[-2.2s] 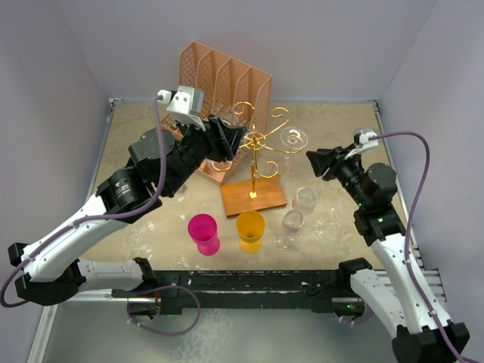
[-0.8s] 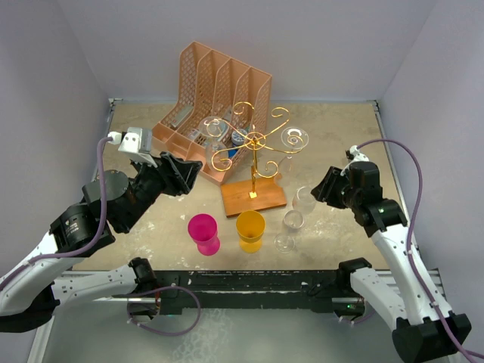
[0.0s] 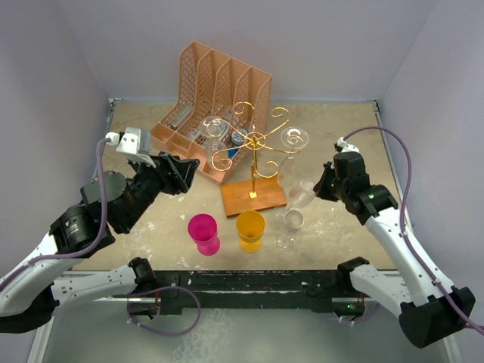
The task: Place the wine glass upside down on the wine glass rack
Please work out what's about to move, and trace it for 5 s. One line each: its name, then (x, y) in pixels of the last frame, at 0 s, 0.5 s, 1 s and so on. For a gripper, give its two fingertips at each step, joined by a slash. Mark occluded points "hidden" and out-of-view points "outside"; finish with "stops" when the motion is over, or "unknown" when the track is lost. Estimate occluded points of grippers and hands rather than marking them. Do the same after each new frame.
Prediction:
clear wine glass: (297, 200) (319, 167) (334, 138) (344, 111) (333, 103) (309, 108) (297, 108) (286, 111) (266, 112) (253, 113) (266, 124)
robot's left gripper: (180, 156)/(198, 159) (183, 152)/(201, 156) (207, 137)/(223, 140) (236, 124)/(250, 123) (268, 107)/(277, 101) (254, 97)/(259, 86) (266, 92)/(270, 84) (268, 83)/(268, 82) (238, 80)/(239, 80) (254, 91)/(256, 92) (277, 105)/(278, 107)
robot's right gripper: (317, 188)/(317, 188) (334, 164)/(334, 164) (372, 147)/(372, 147) (393, 124)/(393, 124) (355, 109)/(355, 109) (339, 113)/(339, 113) (328, 111)/(328, 111) (317, 117)/(318, 116) (320, 118)/(330, 117) (300, 117)/(311, 109) (304, 136)/(306, 122)

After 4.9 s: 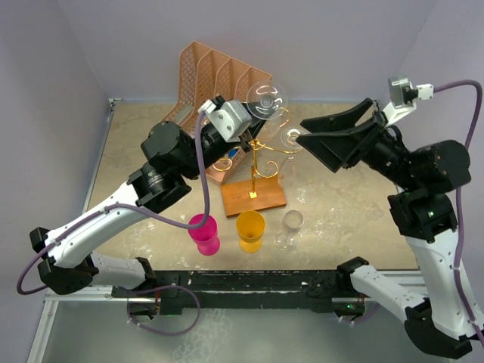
clear wine glass: (264, 119) (273, 136) (277, 144) (277, 136) (279, 102) (270, 103) (261, 115) (265, 122) (273, 122) stops
robot's left gripper: (274, 101)/(276, 104) (284, 118)/(285, 121) (288, 128)/(289, 131) (268, 115)/(279, 137) (197, 117)/(215, 130) (158, 157)/(178, 159) (158, 174)/(177, 171) (158, 177)/(177, 173) (163, 178)/(182, 173) (167, 176)/(186, 172) (169, 176)/(188, 172)
robot's right gripper: (299, 133)/(303, 120) (300, 126)/(302, 118) (292, 124)/(293, 123) (293, 118)/(293, 118) (296, 76)/(297, 76) (270, 77)/(270, 77) (264, 100)/(264, 100) (266, 106)/(266, 107) (283, 101)/(283, 101) (289, 98)/(289, 98) (279, 100)/(280, 100)

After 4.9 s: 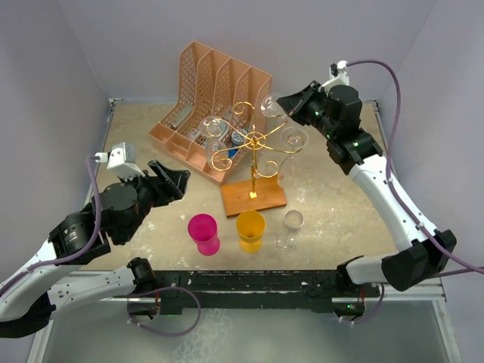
pink plastic goblet: (204, 233) (204, 233) (204, 233) (204, 233) (204, 233) (204, 233) (202, 228) (171, 192) (143, 150) (140, 122) (155, 115)
robot's left gripper: (169, 176)/(188, 172) (171, 175)/(190, 171) (169, 175)/(188, 171) (172, 179)/(192, 178) (180, 197)/(201, 199) (183, 224)/(195, 225) (190, 226)/(191, 226) (160, 188)/(161, 188) (122, 159)/(123, 158) (114, 129)/(115, 129) (137, 123)/(137, 123)
robot's right gripper: (281, 100)/(281, 100) (279, 100)/(283, 101) (277, 97)/(288, 99) (286, 89)/(302, 93) (334, 117)/(350, 124) (331, 118)/(346, 124) (327, 117)/(342, 122) (311, 134)/(329, 133) (293, 130)/(305, 121) (232, 126)/(240, 122) (209, 120)/(208, 127)

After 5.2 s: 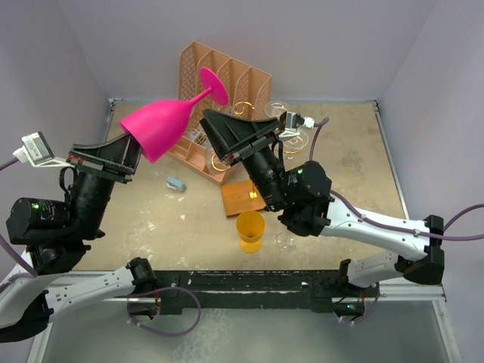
pink plastic goblet: (168, 119) (173, 123) (172, 124) (176, 127) (186, 133) (196, 144) (198, 165) (194, 179) (191, 181) (190, 185) (192, 185)
robot's left gripper: (145, 125)/(146, 125) (151, 127)/(152, 127) (151, 129)/(151, 129) (158, 135)/(159, 135) (159, 139)/(162, 141) (136, 153)/(143, 153) (136, 148)/(137, 147) (156, 160)/(157, 157) (175, 175)/(177, 171) (169, 169)/(169, 167) (174, 164)/(174, 164)
robot's right gripper: (206, 110)/(203, 118) (196, 100)/(194, 106) (196, 101)/(196, 103) (196, 95)/(194, 98) (194, 94)/(194, 94) (222, 100)/(223, 100) (187, 148)/(188, 147) (183, 161)/(183, 160) (171, 169)/(172, 168) (170, 173)/(171, 172) (172, 174)/(173, 172)

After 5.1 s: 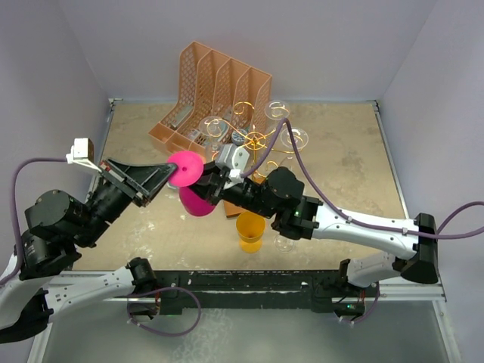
pink plastic goblet: (193, 185) (185, 176) (199, 181) (226, 182) (233, 173) (227, 165) (220, 164) (217, 170) (221, 176) (224, 178) (225, 178)
robot's left gripper: (176, 164)/(176, 163) (163, 155)/(163, 155) (181, 162)/(181, 161) (225, 165)/(226, 164) (229, 155)/(229, 154) (221, 145)/(222, 144) (213, 144)/(213, 143) (207, 151)/(207, 150) (215, 156)/(215, 156) (219, 163)/(220, 161) (211, 174)/(217, 167)
robot's right gripper: (174, 175)/(175, 172) (200, 195)/(209, 172) (232, 190)/(239, 168) (246, 187)/(253, 167) (267, 184)/(271, 164) (258, 185)/(263, 165) (256, 185)/(262, 166) (253, 183)/(259, 165) (250, 181)/(257, 164) (251, 179)/(258, 163) (244, 178)/(251, 166)

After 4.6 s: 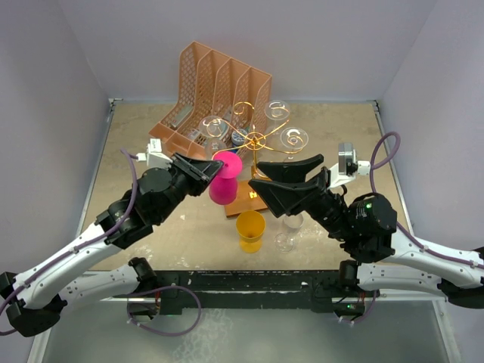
pink plastic goblet: (225, 178) (225, 178) (225, 178) (225, 178) (225, 173) (224, 164) (223, 157) (222, 160) stops
yellow plastic goblet: (250, 230) (250, 230) (250, 230) (250, 230) (250, 230) (251, 233) (254, 237) (256, 239) (257, 242) (256, 246) (251, 248)
robot's left gripper: (219, 165)/(220, 162) (209, 175)/(216, 167) (206, 195)/(218, 194) (223, 211)/(237, 214) (232, 221)/(247, 225) (238, 221)/(243, 222) (239, 224)/(240, 225) (242, 227)/(243, 227) (244, 230)/(245, 230) (241, 233)/(242, 233) (237, 234)/(238, 234)
robot's right gripper: (251, 179)/(257, 163) (240, 177)/(249, 166) (252, 170)/(262, 167) (287, 155)/(292, 160) (300, 154)/(303, 162) stops

